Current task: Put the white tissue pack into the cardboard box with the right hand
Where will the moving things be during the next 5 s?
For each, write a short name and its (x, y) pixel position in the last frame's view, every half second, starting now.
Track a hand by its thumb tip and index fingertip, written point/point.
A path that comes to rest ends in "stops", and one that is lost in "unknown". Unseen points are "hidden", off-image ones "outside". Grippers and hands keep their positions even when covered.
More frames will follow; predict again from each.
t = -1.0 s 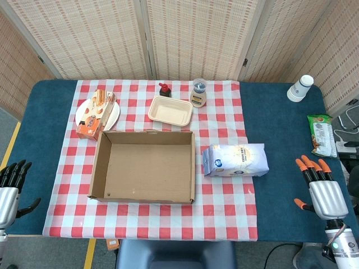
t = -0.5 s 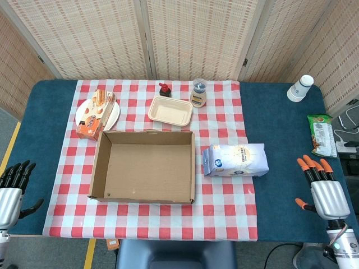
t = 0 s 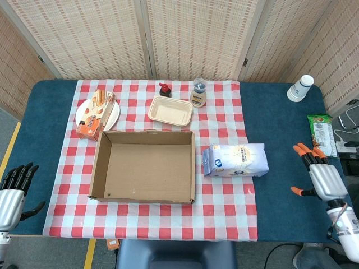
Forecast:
white tissue pack: (236, 160) (236, 160) (236, 160) (236, 160) (236, 160) (235, 160) (235, 158) (234, 153) (225, 142) (188, 151) (157, 159)
right robot hand: (292, 188)/(294, 146) (269, 169)/(260, 128) (254, 177)/(239, 141) (251, 172)/(236, 138) (249, 172)/(235, 140) (248, 173)/(235, 142) (248, 170)/(237, 141) (248, 165)/(236, 136) (240, 156)/(229, 123) (204, 162)/(190, 131) (174, 168)/(157, 140)

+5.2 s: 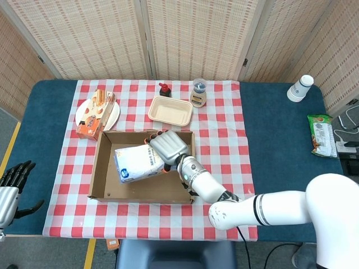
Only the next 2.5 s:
white tissue pack: (146, 162) (155, 165) stops
left robot hand: (43, 200)/(35, 163) (42, 200)/(33, 163) (44, 201)/(37, 164) (46, 200)/(40, 164) (48, 200)/(43, 164) (49, 200)/(44, 164)
right robot hand: (163, 171)/(145, 142) (159, 172)/(137, 137) (184, 161)/(161, 121) (239, 163)/(226, 120) (300, 169)/(301, 124) (309, 187)/(313, 149)

